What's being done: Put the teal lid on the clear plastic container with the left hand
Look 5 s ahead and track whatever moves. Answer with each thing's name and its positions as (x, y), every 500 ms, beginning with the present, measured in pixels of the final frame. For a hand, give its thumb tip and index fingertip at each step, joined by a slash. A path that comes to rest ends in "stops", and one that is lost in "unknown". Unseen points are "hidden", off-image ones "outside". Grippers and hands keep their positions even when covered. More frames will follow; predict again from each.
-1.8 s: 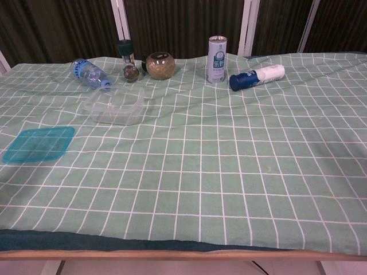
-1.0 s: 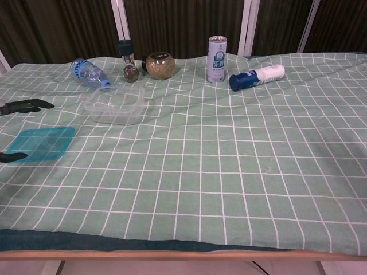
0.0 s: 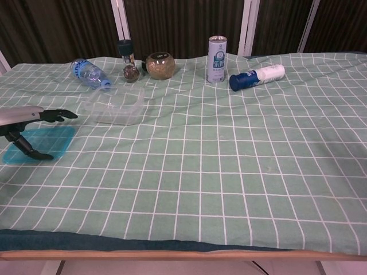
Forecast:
teal plastic lid: (40, 144) (39, 144) (38, 144) (34, 144) (29, 130) (48, 102) (93, 86) (110, 85) (110, 85) (111, 93) (112, 95)
left robot hand: (53, 158)/(77, 117) (51, 159)/(74, 120) (50, 160)/(72, 122) (47, 161)/(68, 123) (41, 147)/(63, 107) (56, 123)/(83, 81) (96, 108)/(129, 72) (115, 104)/(145, 74) (118, 101)/(142, 72) (118, 110)/(143, 82) (120, 111)/(144, 84)

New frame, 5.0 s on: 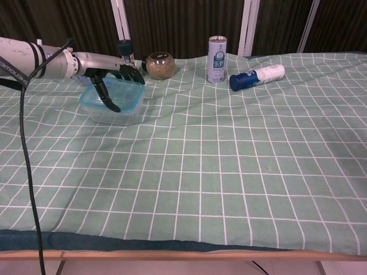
teal plastic lid: (112, 95) (114, 95) (112, 96) (110, 99) (109, 99) (106, 99) (104, 99) stops
clear plastic container: (114, 105) (113, 105) (112, 105) (111, 106) (110, 106) (108, 106) (105, 106) stops
left robot hand: (120, 111)/(144, 84) (121, 111)/(146, 83) (120, 112)/(143, 84) (119, 114)/(142, 87) (117, 114)/(139, 87) (115, 116)/(137, 86) (112, 117)/(134, 84) (111, 115)/(133, 82) (109, 116)/(132, 83) (107, 116)/(130, 81) (102, 110)/(131, 72)

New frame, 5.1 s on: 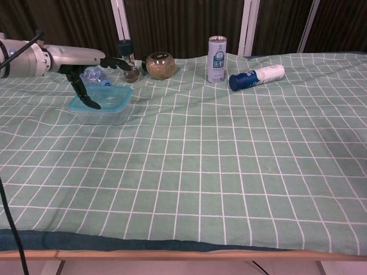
left robot hand: (100, 108)/(131, 69) (90, 119)/(118, 80) (91, 125)/(119, 87) (90, 115)/(115, 76) (85, 112)/(108, 74) (82, 117)/(104, 81) (81, 121)/(103, 85) (82, 114)/(105, 76) (76, 120)/(102, 80) (72, 126)/(100, 85) (68, 129)/(96, 89)

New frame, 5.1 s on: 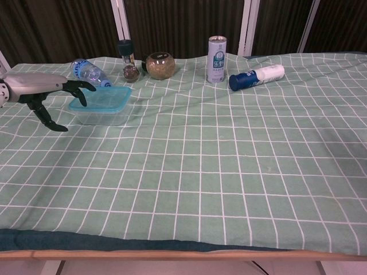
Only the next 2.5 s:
left robot hand: (68, 130)/(96, 90) (69, 132)/(96, 91) (69, 133)/(96, 93) (66, 125)/(92, 81) (52, 91)/(73, 34) outside

